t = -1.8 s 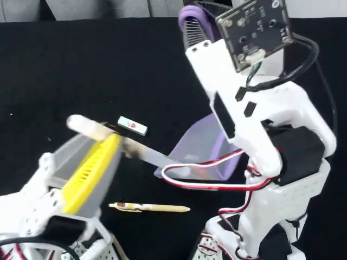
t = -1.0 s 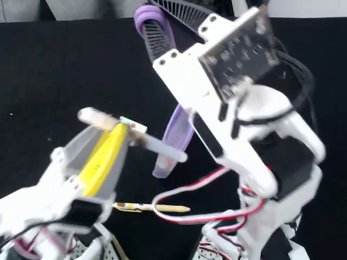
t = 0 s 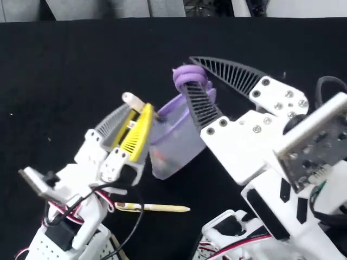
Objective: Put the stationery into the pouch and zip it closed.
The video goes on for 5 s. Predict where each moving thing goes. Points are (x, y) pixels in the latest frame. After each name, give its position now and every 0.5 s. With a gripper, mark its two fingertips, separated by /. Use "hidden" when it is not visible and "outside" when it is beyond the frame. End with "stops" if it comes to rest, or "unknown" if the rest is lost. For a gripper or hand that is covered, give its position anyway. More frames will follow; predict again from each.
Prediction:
purple mesh zip pouch: (180, 130) (194, 171) (193, 196) (188, 201) (188, 201) (188, 201) (189, 201) (188, 198) (177, 183) (151, 134) (147, 111)
pale pink and white pen: (151, 115) (169, 170) (173, 196) (170, 198) (170, 197) (170, 197) (171, 197) (170, 195) (165, 184) (152, 152) (149, 132)
small white and mint eraser: (132, 126) (132, 126) (132, 126) (133, 125) (133, 124) (134, 123) (134, 124) (126, 124) (104, 124) (99, 124) (93, 122)
left gripper: (134, 103)/(150, 104) (138, 113)/(158, 122) (111, 99)/(131, 100) (97, 94)/(116, 88) (107, 107)/(124, 99) (117, 120)/(133, 111) (122, 122)/(135, 113) (116, 122)/(127, 114) (93, 122)/(105, 114) (88, 122)/(99, 113) (82, 121)/(93, 112)
right gripper: (183, 63)/(190, 57) (190, 73)/(196, 67) (192, 76)/(198, 71) (192, 76)/(198, 71) (192, 76)/(198, 71) (192, 76)/(198, 71) (192, 77)/(198, 71) (187, 67)/(193, 61) (162, 27)/(167, 19) outside outside

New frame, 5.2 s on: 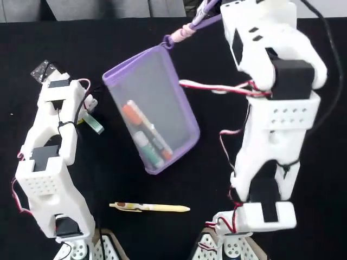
purple mesh zip pouch: (152, 108) (169, 111) (169, 110) (169, 111) (170, 113) (170, 113) (170, 113) (173, 115) (176, 117) (178, 118) (177, 120)
pale pink and white pen: (151, 128) (160, 129) (160, 128) (161, 129) (162, 131) (162, 131) (162, 131) (163, 131) (165, 132) stops
small white and mint eraser: (91, 121) (69, 97) (99, 46) (134, 39) (127, 24) (119, 33) (111, 42) (122, 55) (138, 69) (149, 77) (156, 81)
left gripper: (80, 121)/(91, 112) (57, 96)/(68, 86) (84, 34)/(95, 24) (120, 13)/(137, 9) (124, 17)/(144, 14) (114, 24)/(133, 22) (105, 31)/(121, 30) (115, 43)/(130, 42) (131, 57)/(144, 56) (118, 57)/(135, 52) (86, 46)/(109, 37)

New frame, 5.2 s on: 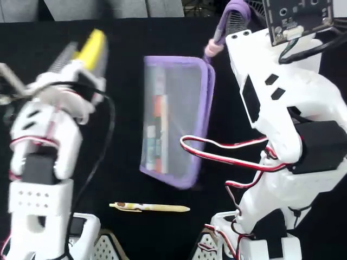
purple mesh zip pouch: (177, 120) (183, 149) (162, 122) (187, 120) (193, 122) (170, 128) (152, 134) (154, 131) (156, 128) (157, 126) (160, 122)
pale pink and white pen: (164, 134) (168, 164) (162, 140) (193, 139) (202, 139) (180, 142) (162, 145) (161, 140) (160, 135) (162, 133) (163, 131)
small white and mint eraser: (159, 82) (225, 172) (200, 104) hidden hidden hidden (111, 144) (116, 125) (120, 110) (122, 106) (123, 102)
left gripper: (74, 42)/(99, 30) (42, 73)/(64, 59) (79, 125)/(100, 122) (80, 132)/(101, 131) (87, 146)/(106, 148) (100, 169)/(118, 176) (119, 192)/(132, 206) (149, 192)/(157, 209) (173, 193)/(177, 212) (171, 198)/(172, 214) (168, 200)/(168, 217)
right gripper: (235, 0)/(241, 0) (239, 8)/(246, 4) (221, 0)/(229, 0) (224, 0)/(232, 0) (211, 0)/(220, 0) (176, 0)/(184, 0) (147, 0)/(155, 0) (147, 0)/(155, 0) (150, 0)/(157, 0) (163, 0)/(170, 0) (173, 0)/(181, 0)

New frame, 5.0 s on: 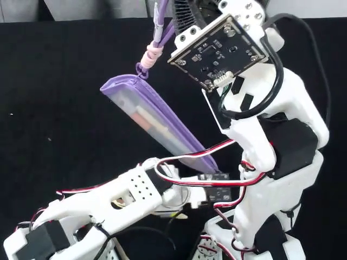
purple mesh zip pouch: (160, 122) (160, 122) (160, 122) (159, 122) (159, 122) (159, 123) (160, 132) (160, 137) (166, 118) (188, 113) (209, 139)
pale pink and white pen: (163, 131) (163, 131) (163, 131) (163, 131) (163, 131) (163, 131) (163, 139) (162, 144) (168, 126) (184, 122) (202, 150)
small white and mint eraser: (123, 102) (124, 101) (124, 101) (124, 101) (124, 101) (124, 102) (119, 113) (113, 125) (137, 99) (171, 68) hidden
yellow patterned pen: (148, 210) (148, 210) (147, 210) (143, 211) (140, 210) (121, 179) (90, 126) (83, 113) (81, 110) (75, 107) (77, 108)
left gripper: (168, 200)/(168, 217) (168, 202)/(168, 218) (167, 209)/(167, 219) (168, 213)/(169, 220) (161, 210)/(162, 219) (133, 175)/(139, 182) (85, 114)/(99, 117) (68, 100)/(83, 98) (61, 99)/(78, 95) (51, 98)/(69, 92) (53, 100)/(69, 93)
right gripper: (173, 0)/(181, 0) (173, 0)/(180, 0) (172, 0)/(179, 0) (172, 0)/(179, 0) (172, 0)/(179, 0) (176, 0)/(183, 0) (206, 8)/(213, 6) (243, 20)/(251, 16) (247, 22)/(255, 18) (240, 32)/(248, 27) (213, 45)/(221, 39)

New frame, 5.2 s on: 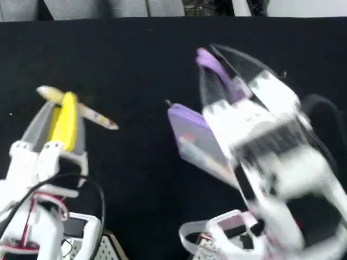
purple mesh zip pouch: (217, 149) (209, 133) (192, 95) (147, 142) (165, 111) (173, 118) (179, 172) (191, 175) (198, 172) (205, 168) (208, 158)
pale pink and white pen: (209, 161) (205, 151) (192, 120) (165, 149) (168, 122) (171, 120) hidden (176, 192) (189, 191) (198, 185) (203, 170)
small white and mint eraser: hidden hidden hidden (124, 180) (128, 100) (142, 88) (136, 198) (152, 215) (170, 218) (183, 212) (189, 202)
yellow patterned pen: (78, 108) (60, 111) (60, 111) (42, 113) (42, 113) (42, 113) (49, 111) (61, 111) (67, 111) (78, 113) (82, 113)
left gripper: (53, 100)/(69, 93) (32, 107)/(46, 97) (32, 107)/(46, 97) (14, 110)/(25, 100) (13, 110)/(24, 100) (14, 110)/(25, 100) (20, 110)/(32, 98) (32, 108)/(44, 97) (38, 107)/(51, 97) (50, 107)/(63, 97) (54, 106)/(67, 97)
right gripper: (203, 50)/(210, 44) (162, 0)/(168, 0) (123, 0)/(129, 0) (134, 21)/(141, 15) (167, 31)/(173, 25) (212, 41)/(219, 37) (237, 74)/(244, 70) (246, 66)/(254, 62) (257, 41)/(265, 37) (284, 18)/(292, 16) (269, 0)/(277, 0)

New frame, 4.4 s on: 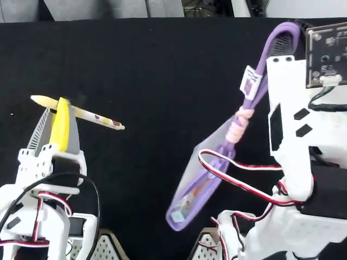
purple mesh zip pouch: (203, 171) (210, 160) (201, 152) (205, 142) (205, 146) (203, 149) (197, 150) (188, 161) (192, 165) (195, 172) (197, 172)
pale pink and white pen: (196, 187) (205, 176) (195, 147) (200, 143) (199, 158) (196, 162) (195, 155) (189, 165) (190, 168) hidden (192, 176)
small white and mint eraser: (180, 213) (194, 207) (169, 183) (172, 169) (166, 166) (161, 146) (160, 119) (139, 134) hidden (137, 173) (144, 174)
yellow patterned pen: (78, 113) (82, 113) (82, 113) (82, 113) (82, 113) (81, 113) (79, 112) (88, 114) (141, 129) hidden hidden
left gripper: (49, 107)/(62, 97) (54, 106)/(67, 97) (54, 106)/(67, 97) (54, 106)/(67, 97) (54, 106)/(67, 97) (53, 106)/(66, 97) (49, 107)/(62, 97) (56, 108)/(69, 99) (121, 115)/(134, 112) (156, 135)/(176, 146) (94, 132)/(123, 142)
right gripper: (287, 23)/(296, 19) (271, 0)/(279, 0) (260, 0)/(269, 0) (268, 0)/(278, 0) (262, 0)/(272, 0) (266, 0)/(275, 0) (283, 9)/(292, 6) (279, 22)/(288, 19) (275, 21)/(283, 19) (295, 21)/(304, 19) (308, 19)/(317, 17)

